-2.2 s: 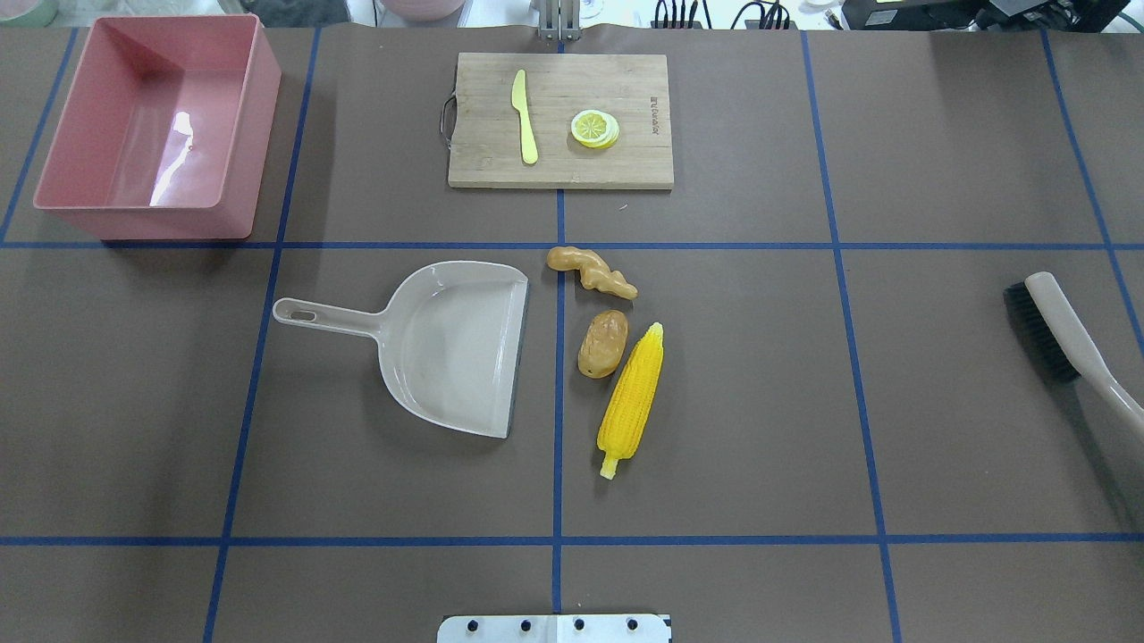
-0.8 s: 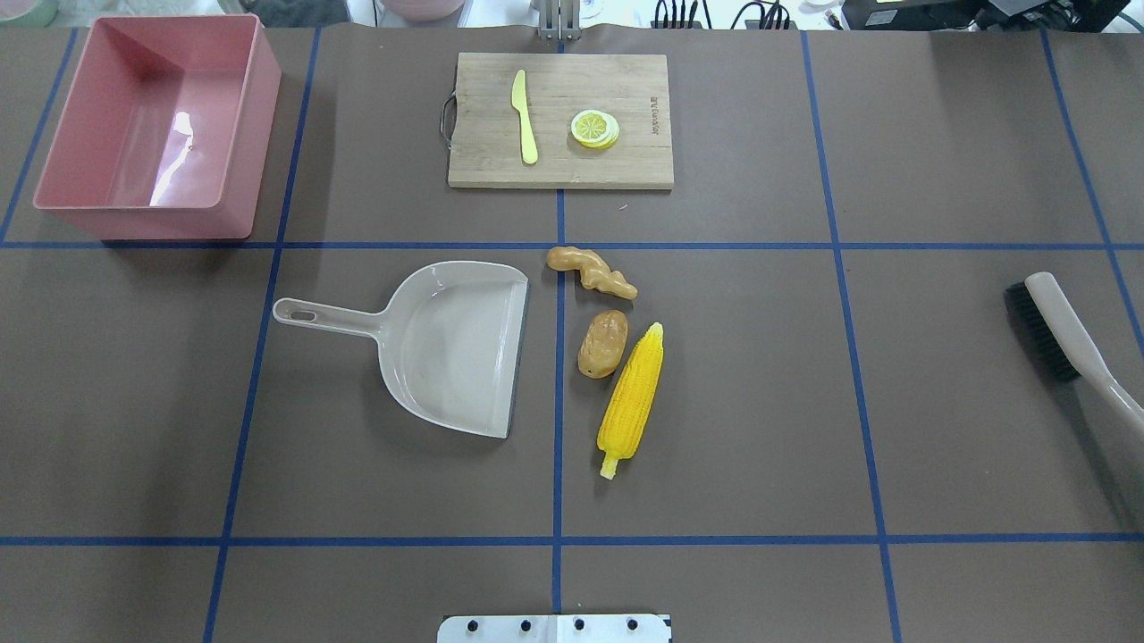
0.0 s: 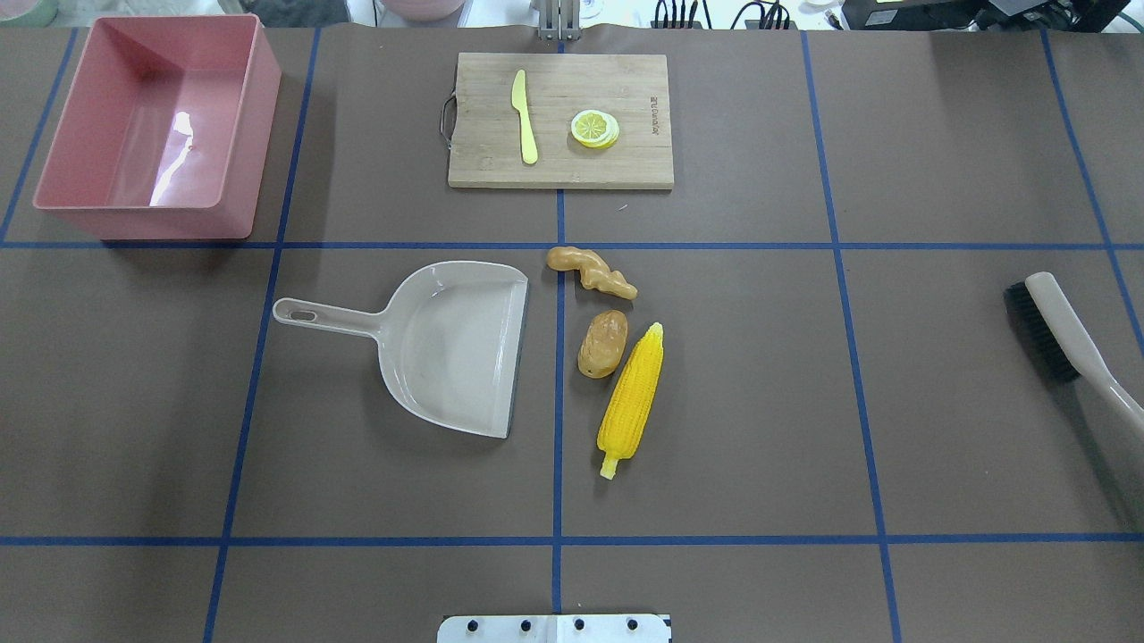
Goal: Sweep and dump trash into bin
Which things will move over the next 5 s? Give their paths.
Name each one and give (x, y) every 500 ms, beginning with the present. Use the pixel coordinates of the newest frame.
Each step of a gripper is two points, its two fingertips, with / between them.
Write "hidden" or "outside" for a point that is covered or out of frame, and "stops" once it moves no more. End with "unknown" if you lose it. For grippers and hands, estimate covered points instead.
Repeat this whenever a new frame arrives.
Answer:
robot's left gripper: outside outside outside (83, 134)/(117, 172) (268, 153)/(296, 201) (296, 160)/(318, 216) (324, 181)/(333, 244) (350, 206)/(354, 273) (352, 236)/(341, 306) (366, 260)/(355, 331) (357, 284)/(344, 351)
robot's right gripper: outside outside outside outside outside (1127, 434)/outside (1142, 455)/outside (1130, 454)/outside (1116, 461)/outside (1118, 459)/outside (1123, 457)/(1140, 452)

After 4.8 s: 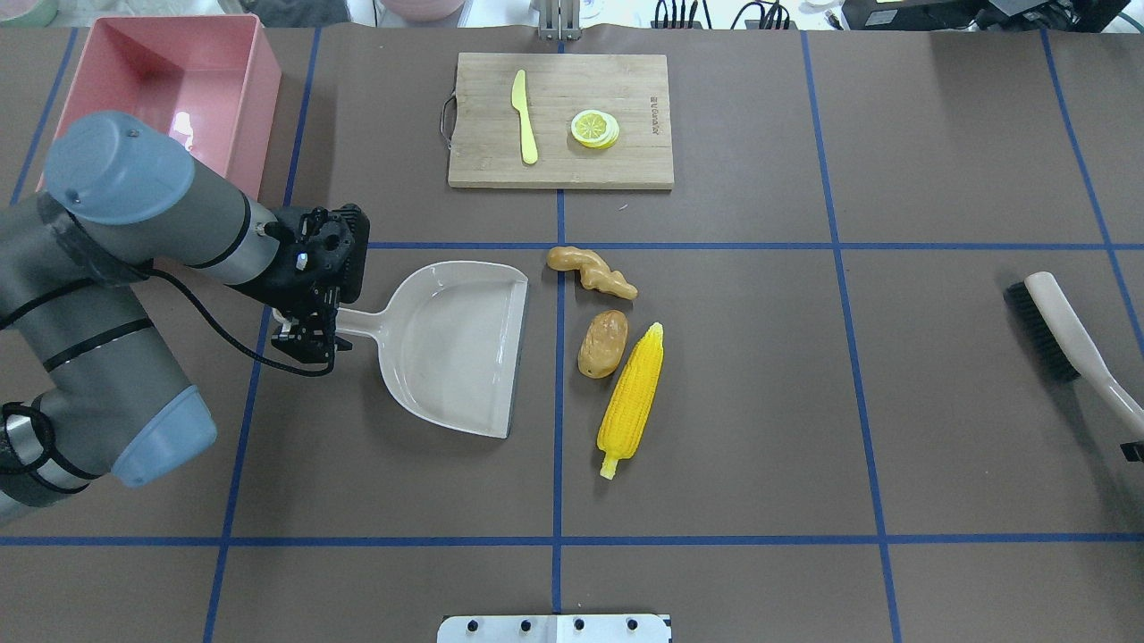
white brush with black bristles: (1074, 348) (1060, 343) (1010, 324) (953, 329) (918, 342) (867, 340) (735, 397) (685, 398) (663, 388) (639, 362) (600, 322)
yellow corn cob: (631, 397) (631, 397) (631, 397) (631, 397) (631, 397) (631, 397) (631, 397) (629, 397) (623, 395) (607, 394) (591, 396)
brown potato: (602, 343) (602, 343) (602, 343) (602, 343) (602, 343) (602, 343) (602, 343) (602, 343) (594, 342) (574, 339) (550, 338)
tan ginger root: (592, 271) (592, 271) (592, 271) (592, 271) (592, 271) (592, 271) (592, 271) (592, 271) (592, 271) (583, 264) (570, 246)
robot's left gripper: (362, 276)/(349, 345) (353, 282)/(341, 347) (364, 283)/(353, 346) (381, 311)/(368, 373) stops
robot's right gripper: (1122, 458)/outside (1111, 453)/(1128, 447) (1056, 428)/(1075, 423) (984, 433)/(1005, 431) (931, 452)/(953, 453) (834, 451)/(857, 453) (735, 501)/(758, 502) (675, 500)/(697, 502) (647, 490)/(670, 492) (622, 458)/(644, 460) (579, 413)/(601, 417)

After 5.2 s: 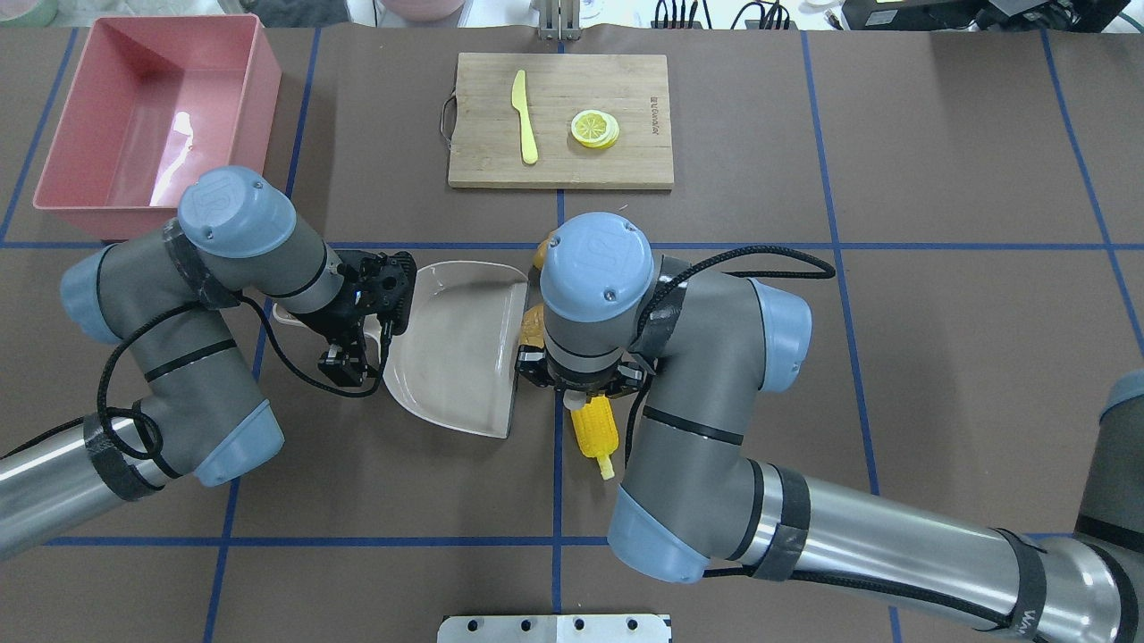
white brush with black bristles: (584, 307) (589, 320) (595, 337) (613, 395) (644, 411) (628, 447) (629, 414) (609, 385) (557, 394) (525, 385) (509, 356)
yellow corn cob: (586, 398) (585, 397) (585, 396) (588, 395) (590, 393) (583, 395) (583, 395) (575, 394) (522, 398) (492, 399) (474, 402)
brown potato: (542, 338) (541, 339) (540, 339) (540, 339) (540, 339) (540, 339) (540, 339) (535, 337) (501, 320) (464, 304) (450, 300)
robot's right gripper: (564, 397)/(586, 401) (557, 391)/(579, 394) (579, 433)/(603, 435) (611, 497)/(635, 495) (656, 523)/(680, 519) (635, 556)/(659, 552) (627, 499)/(650, 497) (602, 485)/(625, 484) (557, 498)/(580, 495) (533, 494)/(555, 489) (514, 462)/(537, 456)

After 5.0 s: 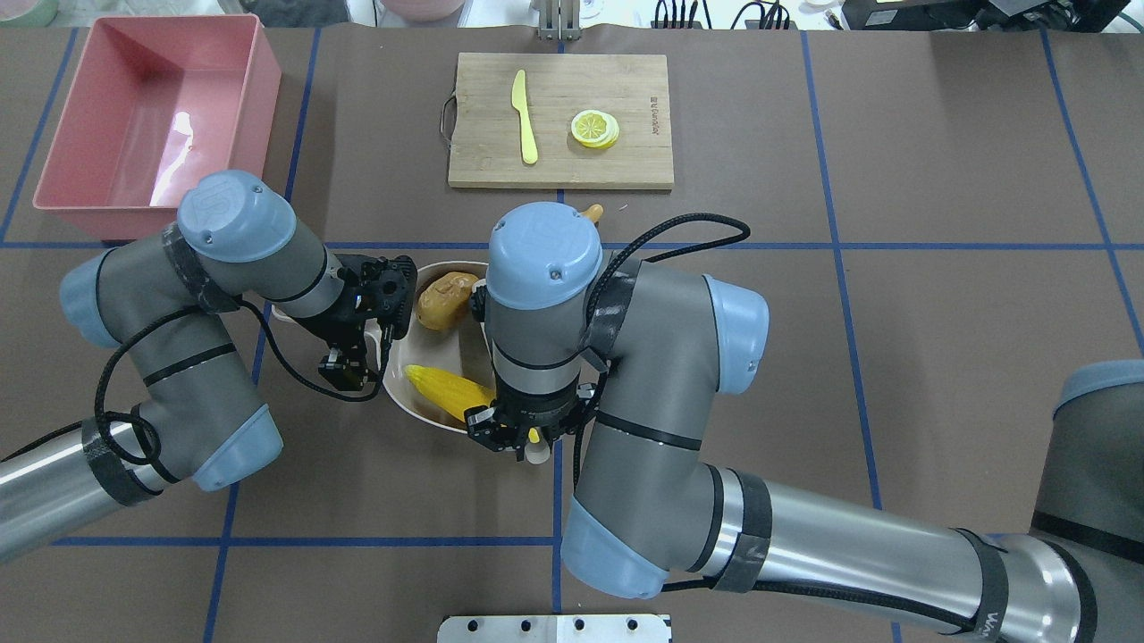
white brush with black bristles: (508, 354) (539, 327) (590, 336) (641, 316) (633, 277) (623, 231) (606, 212) (599, 220) (610, 247) (621, 290) (625, 312)
tan ginger root: (563, 238) hidden (563, 238) (563, 238) (563, 238) (563, 238) (563, 238) (560, 241) (559, 251) (553, 275) (549, 289)
robot's right gripper: (516, 458)/(539, 452) (550, 426)/(573, 421) (632, 448)/(657, 443) (669, 408)/(692, 401) (675, 358)/(695, 347) (681, 308)/(699, 295) (651, 286)/(668, 273) (651, 294)/(667, 282) (673, 313)/(689, 300) (692, 366)/(708, 352) (681, 392)/(698, 379)

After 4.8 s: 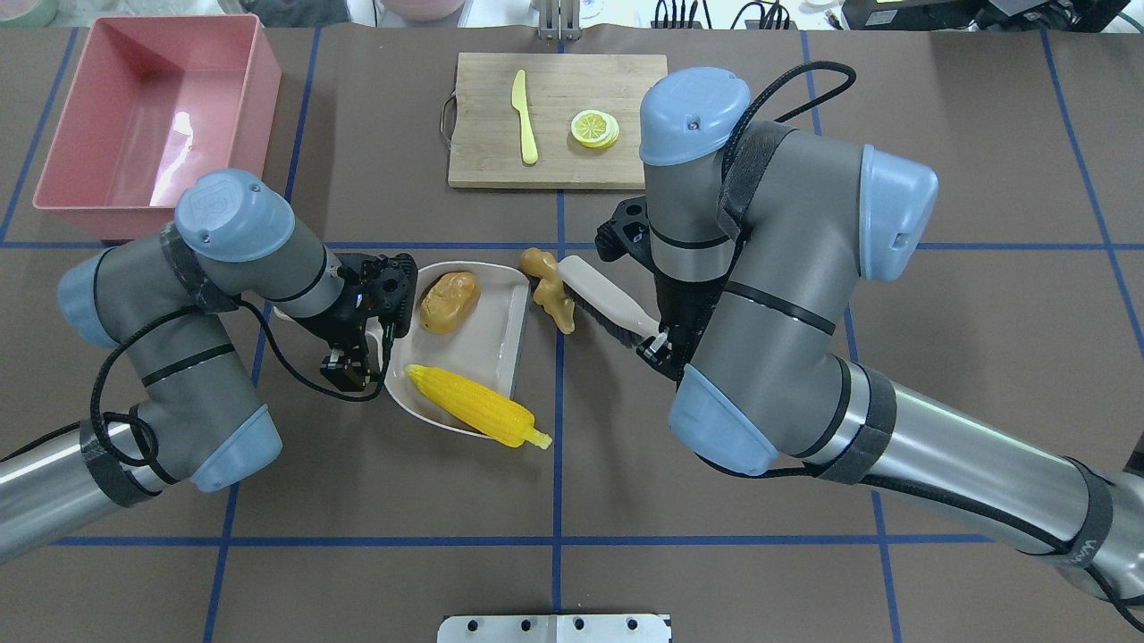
white brush with black bristles: (624, 313) (626, 311) (657, 290) (674, 258) (654, 255) (619, 285) (593, 306) (577, 316) (563, 315) (549, 312) (537, 310)
tan ginger root: (549, 289) (550, 289) (551, 289) (550, 290) (548, 291) (547, 291) (534, 290) (516, 289) stops
robot's right gripper: (687, 383)/(704, 370) (678, 393)/(696, 381) (736, 354)/(755, 340) (738, 317)/(756, 306) (675, 346)/(695, 337) (656, 379)/(674, 369) (638, 385)/(657, 376) (616, 407)/(635, 398) (596, 405)/(616, 398) (579, 408)/(600, 401) (566, 405)/(588, 399)

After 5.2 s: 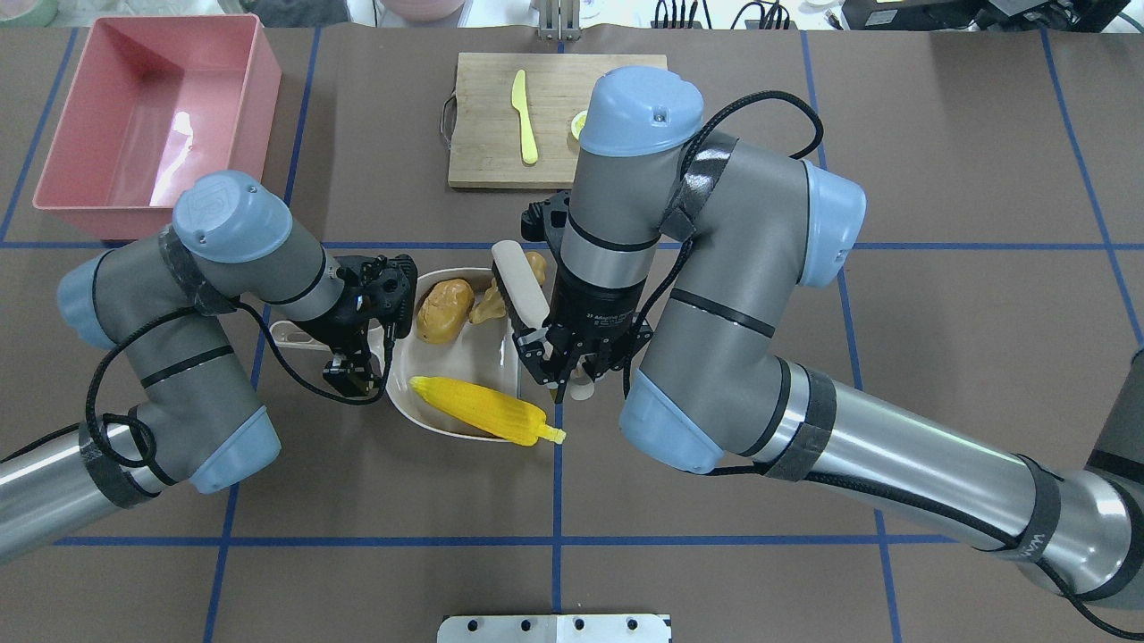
white brush with black bristles: (533, 309) (593, 273) (617, 266) (579, 261) (571, 264) (540, 294) (527, 304) (587, 283) (650, 334) (639, 369) (631, 382)
tan ginger root: (508, 289) (509, 289) (509, 289) (509, 289) (508, 291) (485, 324) stops
robot's right gripper: (556, 401)/(579, 396) (615, 361)/(637, 357) (654, 355)/(674, 348) (613, 343)/(633, 336) (601, 346)/(621, 339) (558, 384)/(579, 378) (543, 393)/(565, 388) (609, 368)/(632, 364) (651, 431)/(675, 430) (622, 471)/(646, 474) (600, 498)/(624, 503)

